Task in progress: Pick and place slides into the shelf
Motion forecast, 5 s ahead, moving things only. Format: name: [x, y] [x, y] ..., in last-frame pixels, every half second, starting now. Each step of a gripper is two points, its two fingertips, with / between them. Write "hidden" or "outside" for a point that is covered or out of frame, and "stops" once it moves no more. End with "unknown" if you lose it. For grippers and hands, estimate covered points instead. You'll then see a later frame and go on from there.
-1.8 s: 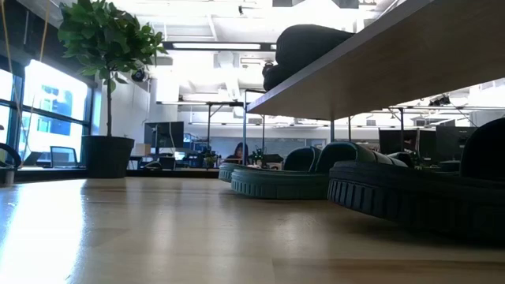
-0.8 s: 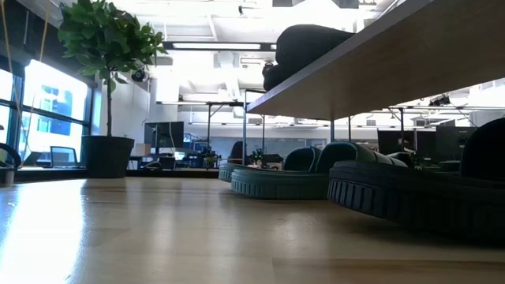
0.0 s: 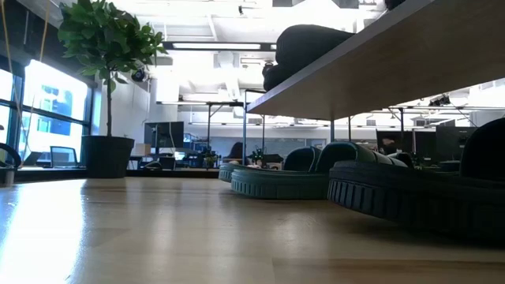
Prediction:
black slide sandal: [436, 166] [436, 166] [436, 166] [436, 166] [436, 166] [436, 166] [436, 165] [434, 144] [425, 112] hidden hidden
right gripper: [402, 51]/[422, 57] [401, 99]/[419, 106] [398, 139]/[416, 148] [391, 152]/[409, 158] [386, 154]/[400, 159] [381, 157]/[391, 161] [379, 156]/[384, 159] [394, 134]/[399, 135] [398, 101]/[404, 103] outside outside

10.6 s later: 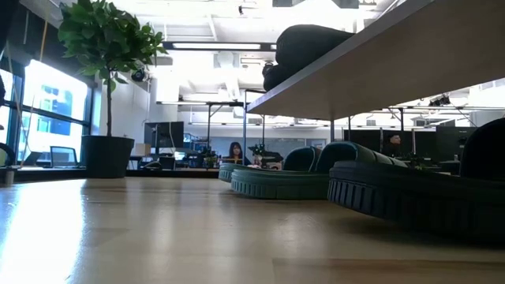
black slide sandal: hidden hidden hidden hidden [142, 14] [130, 72] [146, 116] [181, 126] [232, 130] [247, 130] [263, 130]
black slide sandal: [442, 189] [442, 189] [442, 189] [442, 189] [442, 189] [442, 189] [442, 189] [449, 189] [480, 188] stops
wooden shelf: [402, 69] [402, 69] [402, 69] [402, 69] [402, 69] [402, 69] [402, 69] [405, 69] [415, 69] stops
left gripper: outside outside outside outside outside [54, 83]/[73, 55] [74, 95]/[93, 66] [104, 116]/[123, 84] [151, 131]/[170, 94] [176, 133]/[194, 97] [202, 135]/[218, 101]

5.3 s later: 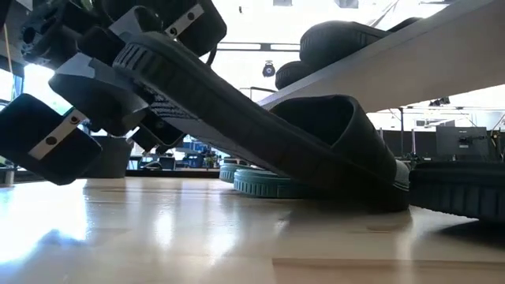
black slide sandal: [272, 130] [284, 122] [286, 123] [287, 124] [303, 131] [328, 140] [347, 141] [345, 144] [343, 149] [336, 160] [329, 170]
black slide sandal: [483, 188] [483, 188] [483, 188] [483, 188] [478, 191] [470, 196] stops
green slide sandal: [326, 174] [329, 174] [330, 174] [331, 174] [337, 174] [348, 174] [357, 174] stops
green slide sandal: [284, 168] [286, 168] [286, 168] [287, 168] [289, 168] [293, 169] [299, 170] stops
left gripper: [217, 136]/[233, 103] [229, 123]/[248, 92] [231, 124]/[250, 93] [233, 126]/[252, 94] [247, 138]/[264, 105] [270, 152]/[285, 120] [288, 151]/[303, 116] [278, 154]/[298, 106] [265, 155]/[289, 100] [240, 149]/[265, 109] [216, 143]/[242, 118]

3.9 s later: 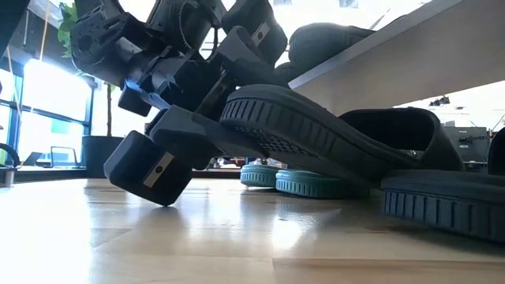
black slide sandal: [344, 147] [337, 157] [331, 168] [328, 177] [343, 176] [358, 176] [373, 176] [387, 175] [400, 175] [415, 174] [423, 173]
left gripper: [270, 156]/[294, 99] [245, 150]/[270, 108] [221, 144]/[247, 117] [204, 141]/[231, 126] [216, 153]/[243, 139] [229, 166]/[255, 152] [238, 175]/[264, 162] [244, 183]/[269, 172] [278, 181]/[303, 169] [304, 180]/[332, 166] [314, 168]/[343, 143]

